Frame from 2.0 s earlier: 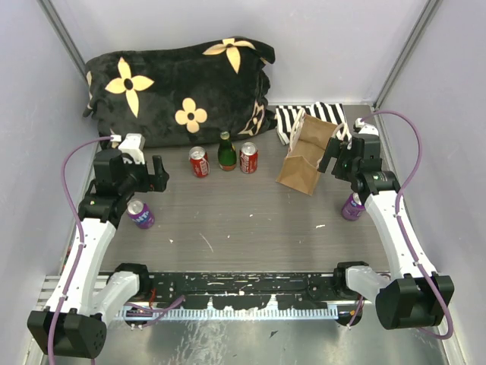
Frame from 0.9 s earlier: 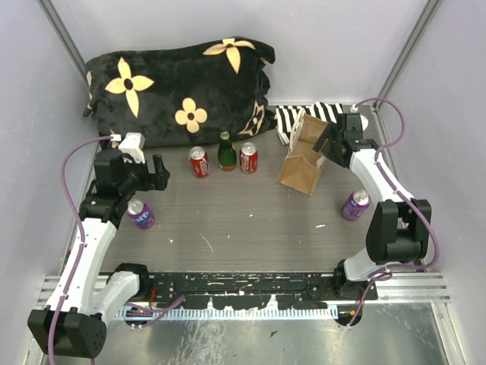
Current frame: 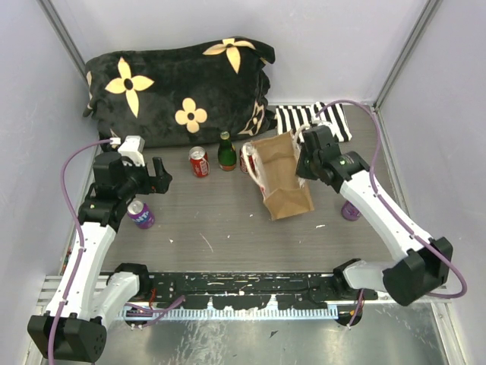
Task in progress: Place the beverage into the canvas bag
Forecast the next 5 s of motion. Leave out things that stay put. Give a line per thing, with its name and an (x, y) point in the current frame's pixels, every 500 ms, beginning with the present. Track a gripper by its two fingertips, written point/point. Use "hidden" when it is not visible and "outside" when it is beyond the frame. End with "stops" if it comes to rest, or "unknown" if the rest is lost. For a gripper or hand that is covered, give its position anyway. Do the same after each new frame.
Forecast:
tan canvas bag: (279, 176) (265, 204) (255, 204) stops
robot's left gripper: (145, 175)/(171, 176) (150, 176)/(174, 177) (151, 176)/(175, 177) (152, 178)/(176, 179) (155, 177)/(178, 179) (185, 150)/(206, 156) (212, 132)/(231, 141) (222, 135)/(239, 144) (229, 133)/(240, 138) (231, 132)/(237, 136) (227, 134)/(234, 138)
robot's right gripper: (299, 171)/(300, 171) (284, 200)/(285, 200) (271, 202)/(272, 203) (271, 208)/(273, 208) (264, 203)/(286, 210) (275, 168)/(305, 180) (291, 172)/(320, 186) (296, 179)/(325, 194) (302, 184)/(331, 199) (301, 188)/(330, 203) (297, 188)/(325, 203)

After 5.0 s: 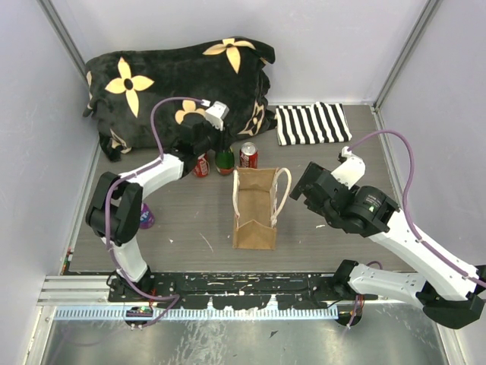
green glass bottle: (225, 155) (231, 133) (246, 152) (258, 174) (262, 187) (264, 188) (266, 188) (266, 188) (264, 192) stops
robot's left gripper: (227, 133)/(234, 137) (232, 106)/(240, 110) (255, 111)/(261, 117) (266, 156)/(271, 162) (271, 166)/(277, 172) (273, 166)/(279, 172) (274, 168)/(280, 175) (274, 169)/(280, 176) (273, 165)/(285, 182) (267, 154)/(283, 173) (240, 122)/(261, 137)
robot's right gripper: (296, 188)/(325, 203) (295, 185)/(323, 200) (298, 182)/(325, 198) (301, 180)/(327, 197) (306, 184)/(333, 201) (308, 185)/(335, 202) (309, 186)/(337, 204) (310, 187)/(337, 204) (310, 187)/(337, 204) (309, 184)/(337, 202) (303, 143)/(334, 157)

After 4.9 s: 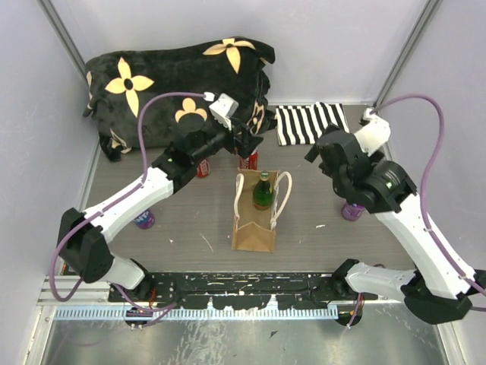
purple soda can: (355, 206) (355, 206) (355, 206) (355, 206) (355, 199) (346, 159) (268, 129) (249, 139) (254, 148) (251, 162) (250, 176)
robot's left gripper: (242, 123)/(263, 138) (217, 124)/(240, 137) (193, 140)/(215, 152) (193, 146)/(215, 158) (193, 148)/(215, 160) (195, 149)/(217, 161) (198, 156)/(218, 168) (228, 192)/(239, 209) (242, 197)/(244, 199) (230, 202)/(233, 205) (227, 202)/(232, 207)
robot's right gripper: (315, 149)/(345, 166) (325, 121)/(352, 134) (357, 176)/(386, 189) (346, 197)/(372, 210) (348, 200)/(368, 210) (345, 149)/(366, 159) (259, 114)/(280, 119) (240, 139)/(262, 142) (249, 148)/(271, 151) (245, 165)/(268, 167) (242, 177)/(264, 176)

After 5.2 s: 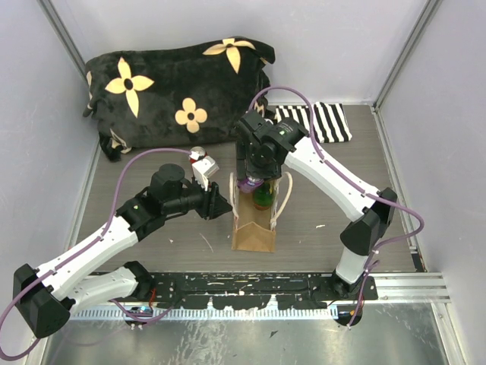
purple soda can: (251, 180) (249, 186) (246, 193) (247, 197) (247, 194) stops
robot's left gripper: (227, 201)/(232, 207) (226, 201)/(231, 206) (225, 200)/(230, 205) (224, 201)/(229, 206) (223, 201)/(229, 206) (225, 201)/(230, 206) (225, 202)/(231, 208) (218, 204)/(225, 211) (209, 201)/(223, 215) (206, 202)/(221, 216) (205, 202)/(220, 216)
robot's right gripper: (242, 180)/(265, 179) (240, 186)/(262, 184) (237, 193)/(258, 190) (240, 198)/(260, 194) (238, 198)/(262, 194) (236, 191)/(263, 185) (235, 179)/(263, 175) (236, 145)/(264, 145) (242, 144)/(268, 146) (236, 153)/(260, 153) (240, 155)/(258, 155)

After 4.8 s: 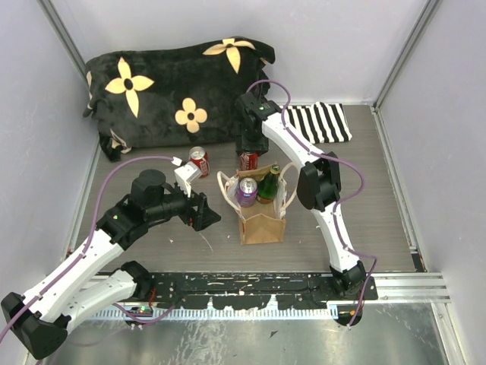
red cola can: (248, 158) (251, 148) (257, 169) (266, 196) (269, 204) stops
robot's left gripper: (206, 202)/(220, 216) (205, 202)/(220, 215) (206, 202)/(221, 216) (208, 202)/(222, 216) (208, 202)/(223, 216) (208, 202)/(223, 216) (208, 202)/(223, 216) (209, 202)/(223, 216) (198, 189)/(215, 198) (188, 142)/(209, 148) (185, 150)/(205, 157)
robot's right gripper: (241, 155)/(257, 155) (242, 151)/(261, 150) (229, 156)/(252, 154) (255, 192)/(278, 190) (258, 204)/(280, 202) (260, 203)/(281, 203) (260, 202)/(282, 203) (260, 198)/(285, 200) (250, 175)/(277, 178) (251, 153)/(280, 159) (263, 158)/(292, 165)

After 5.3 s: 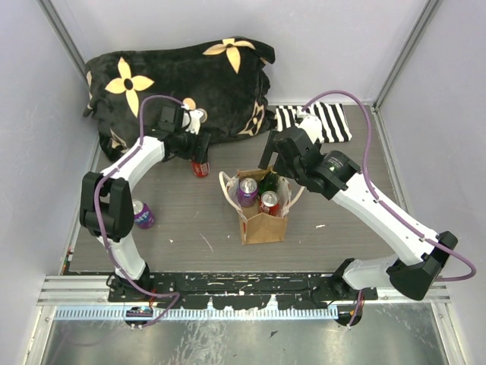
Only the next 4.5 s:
red cola can: (199, 162) (200, 161) (206, 115) (253, 161) (249, 198) (249, 206) (251, 210) hidden hidden (251, 212)
robot's left gripper: (186, 153)/(206, 160) (193, 155)/(207, 160) (195, 107)/(211, 114) (243, 148)/(254, 161) (243, 189)/(252, 203) (241, 195)/(249, 210) (242, 200)/(250, 214) (245, 202)/(254, 215) (243, 202)/(254, 217) (240, 194)/(252, 213)
robot's right gripper: (264, 158)/(293, 166) (270, 163)/(299, 171) (270, 164)/(300, 172) (286, 161)/(316, 173) (300, 163)/(330, 177) (301, 165)/(331, 179) (302, 167)/(332, 181) stops

